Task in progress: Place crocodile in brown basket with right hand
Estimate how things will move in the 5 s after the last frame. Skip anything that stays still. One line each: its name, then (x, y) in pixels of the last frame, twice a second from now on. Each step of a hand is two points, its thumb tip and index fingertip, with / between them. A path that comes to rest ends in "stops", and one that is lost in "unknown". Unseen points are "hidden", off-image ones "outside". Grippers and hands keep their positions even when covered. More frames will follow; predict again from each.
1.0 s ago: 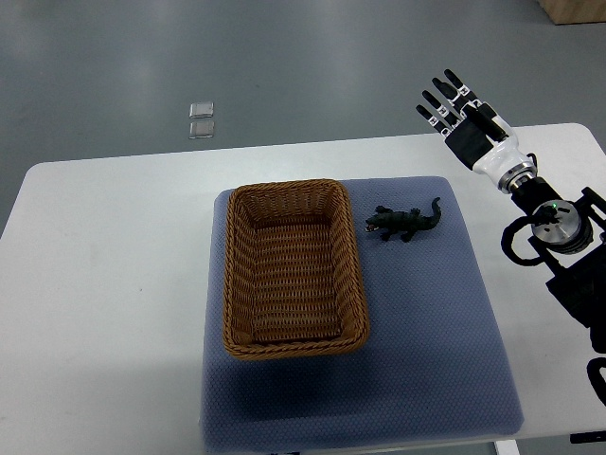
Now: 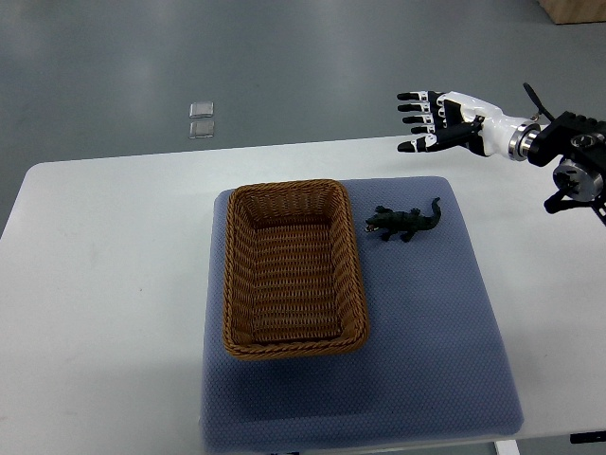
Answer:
dark green toy crocodile: (404, 221) (404, 221) (404, 221) (404, 221) (403, 222) (405, 203) (406, 184) (355, 189) (291, 201) (276, 245) (282, 260)
right robot hand: (400, 148)/(399, 97) (435, 194)/(398, 144) (415, 222)/(377, 177) (415, 236)/(382, 192) (407, 241)/(378, 211) (410, 218)/(384, 191) (412, 196)/(390, 172) (365, 199)/(339, 176) (305, 209)/(275, 186) (286, 253)/(258, 230) (293, 264)/(261, 233)

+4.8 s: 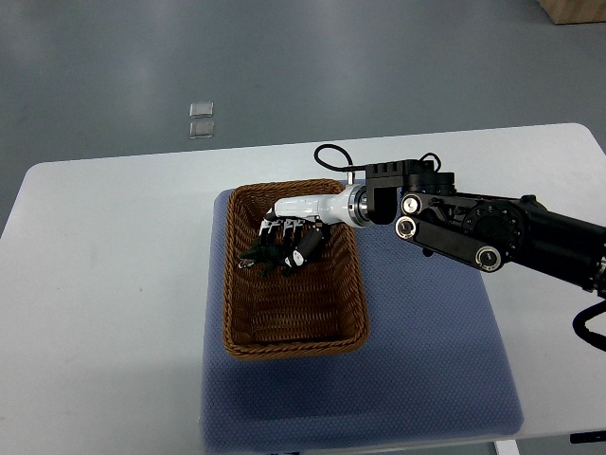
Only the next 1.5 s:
dark green toy crocodile: (277, 255) (289, 267) stops
right robot hand: (288, 264)/(261, 238) (301, 265)/(259, 224) (289, 156)/(271, 96) (467, 70)/(460, 29)

